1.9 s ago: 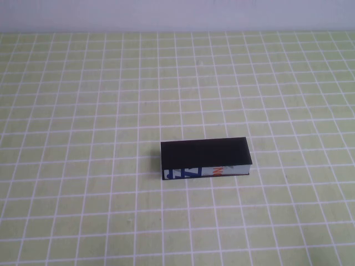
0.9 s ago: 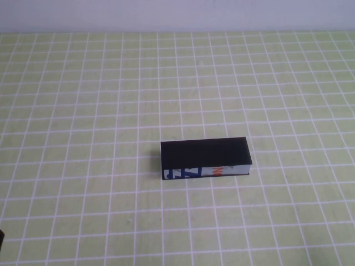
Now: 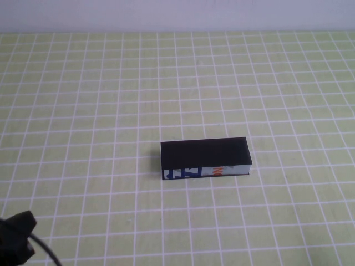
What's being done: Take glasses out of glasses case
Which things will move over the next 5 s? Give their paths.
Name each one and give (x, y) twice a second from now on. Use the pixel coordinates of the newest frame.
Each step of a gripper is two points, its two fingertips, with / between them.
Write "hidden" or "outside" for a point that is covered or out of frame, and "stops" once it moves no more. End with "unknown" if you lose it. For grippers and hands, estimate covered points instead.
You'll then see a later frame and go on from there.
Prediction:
robot's left gripper: (27, 221)/(27, 221) (87, 131)/(87, 131) (164, 121)/(164, 121) (166, 140)/(166, 140) stops
robot's right gripper: outside outside outside outside outside (321, 180)/(321, 180) (218, 171)/(218, 170) (205, 170)/(207, 151) (205, 174)/(207, 156) (204, 165)/(204, 156) (204, 149)/(204, 148)

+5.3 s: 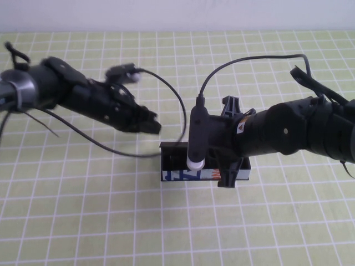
black glasses case with printed side: (205, 161) (205, 161) (205, 161) (205, 161) (203, 162) (203, 162) (203, 162) (203, 161) (203, 155) (204, 147) (204, 146)
robot's left gripper: (158, 130)/(158, 130) (163, 120)/(163, 120) (170, 169)/(170, 169) (169, 164)/(169, 164) (167, 166)/(167, 166) (173, 157)/(173, 157) (170, 157)/(170, 157) (170, 157)/(170, 157) (170, 157)/(170, 157) (170, 158)/(170, 158) (173, 155)/(173, 155)
robot's right gripper: (204, 148)/(204, 147) (204, 148)/(204, 147) (204, 148)/(204, 147) (203, 147)/(203, 146) (201, 147)/(201, 146) (201, 147)/(201, 146) (196, 149)/(199, 135) (198, 177)/(198, 176) (196, 122)/(196, 122) (200, 130)/(200, 130) (205, 108)/(205, 108)

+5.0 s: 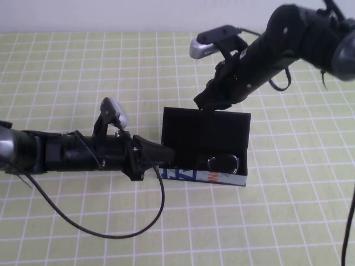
black-framed glasses: (203, 163) (203, 163) (203, 163) (203, 162) (203, 160) (204, 158) (239, 165) (275, 172) (293, 183) (289, 193) (289, 193)
robot's left gripper: (173, 155)/(173, 155) (163, 143)/(163, 143) (156, 141)/(156, 141) (156, 143)/(156, 143) (156, 143)/(156, 143) (156, 143)/(156, 143) (156, 143)/(156, 143) (152, 121)/(152, 121) (151, 118)/(151, 118) (145, 111)/(145, 111) (70, 67)/(70, 67)
robot's right gripper: (205, 108)/(205, 108) (201, 147)/(201, 147) (201, 166)/(203, 151) (202, 166)/(203, 149) (205, 162)/(206, 146) (205, 165)/(206, 151) (203, 141)/(204, 139) (283, 123)/(285, 122) (286, 181)/(289, 181) (283, 171)/(300, 171) outside

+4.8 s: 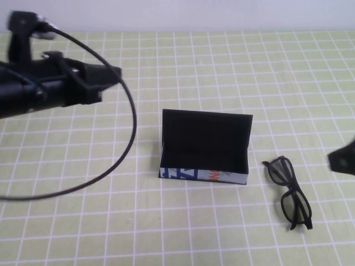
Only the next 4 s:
robot's left gripper: (118, 75)/(118, 75) outside outside outside outside outside outside outside outside
robot's right gripper: (331, 160)/(339, 159) outside outside outside outside outside outside stops

